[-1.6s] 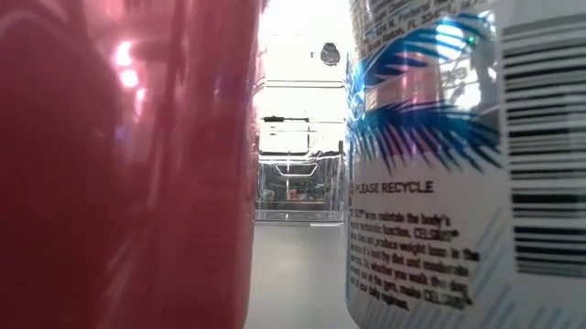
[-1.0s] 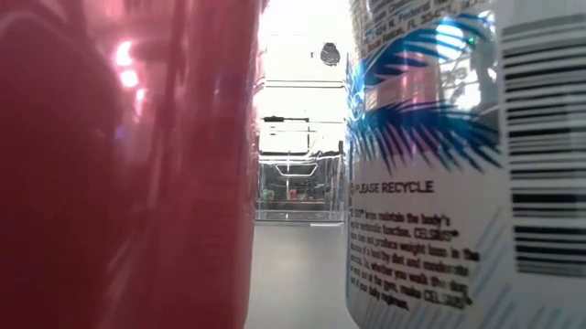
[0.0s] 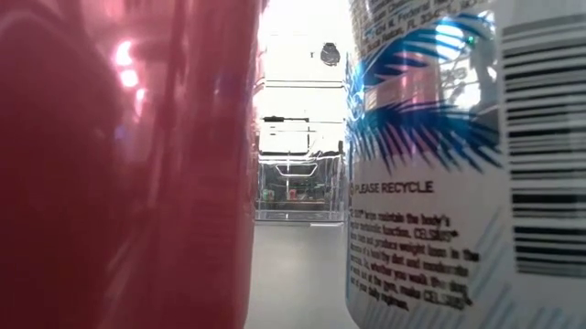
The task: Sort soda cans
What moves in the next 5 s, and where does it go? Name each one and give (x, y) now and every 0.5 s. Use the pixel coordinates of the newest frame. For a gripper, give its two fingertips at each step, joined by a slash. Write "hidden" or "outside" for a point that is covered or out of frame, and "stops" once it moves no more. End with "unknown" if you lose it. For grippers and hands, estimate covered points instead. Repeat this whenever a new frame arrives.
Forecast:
white and blue Celsius can: (469, 160) (464, 157) (460, 153) (438, 123) (367, 18) (380, 38) (404, 107) (418, 163) (414, 170) (411, 172) (410, 173)
robot's left gripper: outside outside outside outside (32, 65)/outside (125, 95)/(102, 56) (157, 93)/(142, 58) (163, 91)/(151, 55) (166, 89)/(155, 50) stops
robot's right gripper: outside outside outside outside outside (365, 7)/(372, 16) (406, 96)/(413, 101) (405, 150)/(413, 152) (403, 155)/(413, 158) (405, 154)/(416, 157) (420, 139)/(432, 145)

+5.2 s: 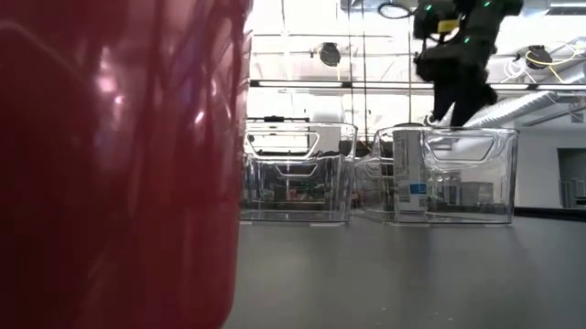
robot's left gripper: (166, 89)/(155, 51) (159, 88)/(143, 46) (106, 44)/outside (86, 24)/outside (69, 26)/outside (67, 26)/outside (67, 26)/outside (67, 26)/outside (62, 23)/outside (61, 24)/outside (48, 17)/outside
robot's right gripper: (434, 122)/(449, 133) (429, 46)/(445, 79) outside/(388, 19) outside outside outside outside outside outside outside outside/(204, 70)

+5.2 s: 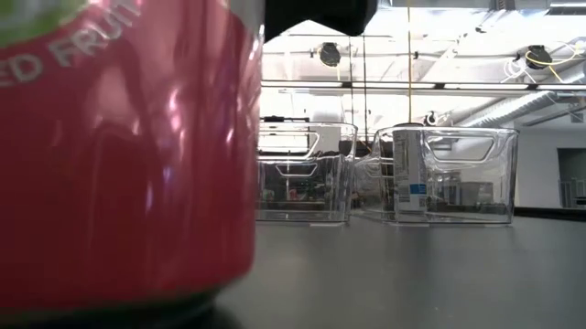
pink Spindrift can: (126, 155) (191, 64) (250, 48) (283, 128) (291, 164) (297, 169) (303, 174) (306, 176) stops
clear plastic bin: (286, 173) (286, 173) (286, 173) (286, 173) (286, 173) (287, 173) (288, 174) (291, 174) (296, 174) stops
robot's left gripper: (47, 14)/outside (27, 6)/outside (71, 1)/outside (84, 4)/outside (87, 11)/outside (94, 12)/outside (93, 13)/outside (92, 17)/outside stops
robot's right gripper: outside/(190, 67) outside (259, 30)/(286, 48) (268, 128)/(288, 132) (275, 146)/(295, 150) (291, 163)/(311, 167) (291, 164)/(312, 168) (290, 168)/(312, 173) (288, 168)/(313, 173) (292, 151)/(316, 157) (300, 120)/(324, 130)

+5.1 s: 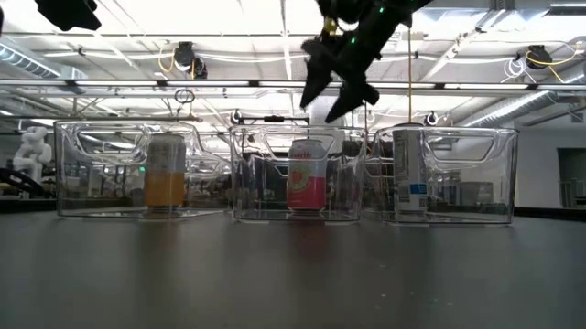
robot's left gripper: (92, 18)/outside (93, 15)/outside (93, 6)/outside outside outside outside outside outside outside outside outside
robot's right gripper: (299, 108)/(323, 122) (266, 30)/(289, 70) outside/(284, 30) (369, 47)/(414, 88) (441, 41)/(484, 80) (470, 23)/(502, 70) (452, 24)/(485, 68) (438, 23)/(471, 65) (438, 58)/(470, 88) (428, 66)/(469, 101) (421, 61)/(471, 101)

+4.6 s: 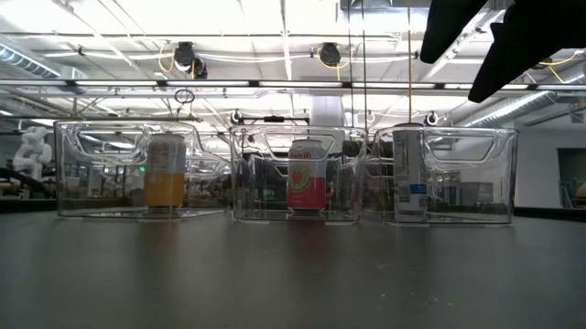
pink Spindrift can: hidden hidden hidden hidden hidden hidden (170, 15) (234, 46) (255, 117) (264, 165) (269, 177)
robot's left gripper: outside outside outside outside outside outside (97, 4)/outside (238, 55)/(250, 21) (256, 117)/(256, 104) (267, 152)/(262, 148) (274, 169)/(273, 170)
robot's right gripper: (426, 66)/(471, 102) (420, 61)/(470, 101) (420, 60)/(470, 101) (420, 59)/(467, 100) (420, 59)/(465, 99) (441, 51)/(475, 94) (484, 37)/(490, 84) (447, 39)/(465, 80) (387, 75)/(433, 103) (384, 74)/(436, 104) (381, 72)/(437, 105)

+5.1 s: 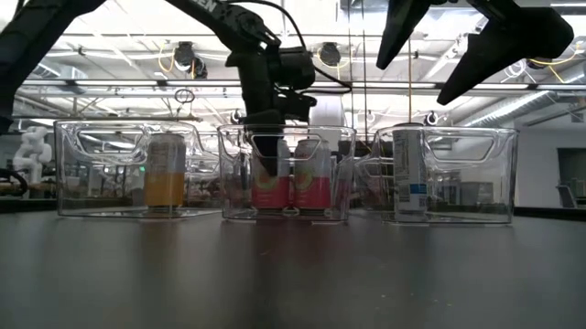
robot's left gripper: (273, 169)/(272, 169) (272, 168)/(271, 168) (275, 167)/(274, 168) (266, 160)/(265, 163) (260, 90)/(266, 76) (212, 13)/outside outside (171, 16)/outside (148, 15)/outside stops
robot's right gripper: (381, 72)/(437, 105) (381, 71)/(437, 105) (379, 69)/(435, 104) (378, 69)/(434, 103) (386, 73)/(433, 102) (444, 84)/(468, 109) (494, 74)/(500, 103) outside/(583, 113) outside (580, 86)/(569, 114) (566, 77)/(549, 113)

